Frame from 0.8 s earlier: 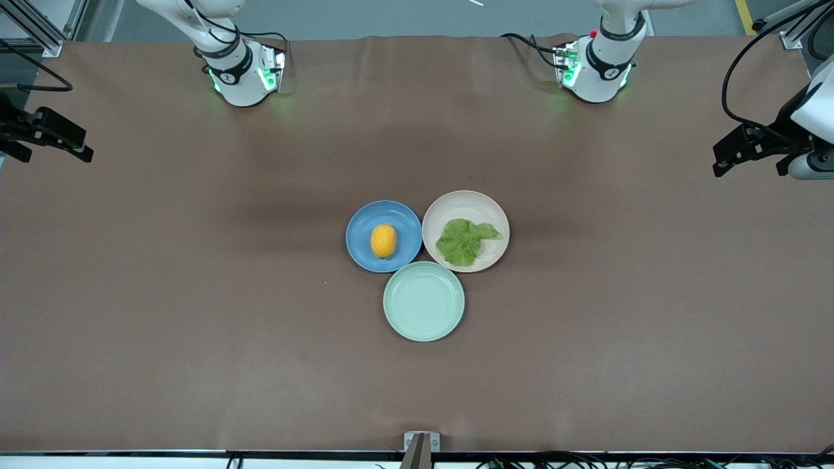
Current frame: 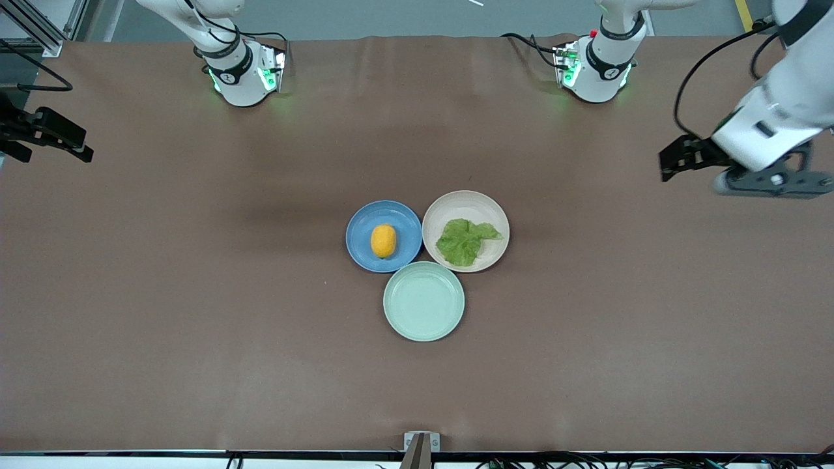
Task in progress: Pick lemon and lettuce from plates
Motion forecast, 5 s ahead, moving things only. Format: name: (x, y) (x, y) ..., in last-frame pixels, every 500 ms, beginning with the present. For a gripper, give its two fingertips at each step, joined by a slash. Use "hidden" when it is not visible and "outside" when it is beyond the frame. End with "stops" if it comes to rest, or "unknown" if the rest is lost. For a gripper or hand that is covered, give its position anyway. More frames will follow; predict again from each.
yellow lemon: (383, 241) (383, 241) (383, 241) (383, 241) (383, 241) (383, 241) (385, 242) (386, 244) (387, 245) (375, 244) (300, 238)
green lettuce leaf: (465, 241) (465, 241) (465, 241) (465, 241) (465, 240) (468, 237) (509, 245) (552, 252) (596, 258) (626, 264) (628, 274)
beige plate: (465, 231) (465, 231) (465, 231) (465, 231) (465, 231) (466, 229) (487, 236) (509, 244) (525, 249) stops
robot's left gripper: (667, 177)/(722, 180) (547, 217)/(591, 212) (491, 247)/(524, 229) (467, 258)/(490, 236) (464, 252)/(480, 233) (471, 246)/(476, 241) (511, 254)/(512, 252) (596, 259)/(597, 257) (605, 262)/(607, 260) (650, 262)/(653, 259) (653, 282)/(674, 257)
robot's right gripper: (34, 157)/(91, 157) (63, 166)/(120, 161) (178, 163)/(232, 156) (281, 210)/(326, 203) (340, 233)/(379, 231) (358, 238)/(393, 238) (371, 234)/(404, 236) (367, 237)/(400, 239) (371, 240)/(401, 244) (375, 242)/(396, 245) (294, 221)/(320, 222)

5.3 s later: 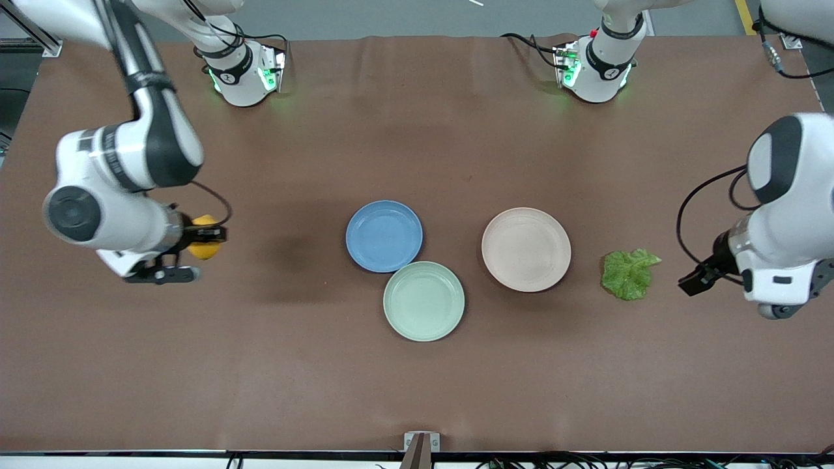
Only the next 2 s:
yellow lemon: (203, 237) (170, 261) (184, 263) stops
robot's left gripper: (687, 283)/(720, 253) (729, 242)/(784, 226) (730, 184)/(789, 176) (703, 156)/(757, 151) (699, 164)/(753, 160)
robot's right gripper: (192, 238)/(219, 238) (163, 259)/(186, 259) (176, 263)/(197, 264) (146, 258)/(181, 258) (67, 195)/(117, 196)

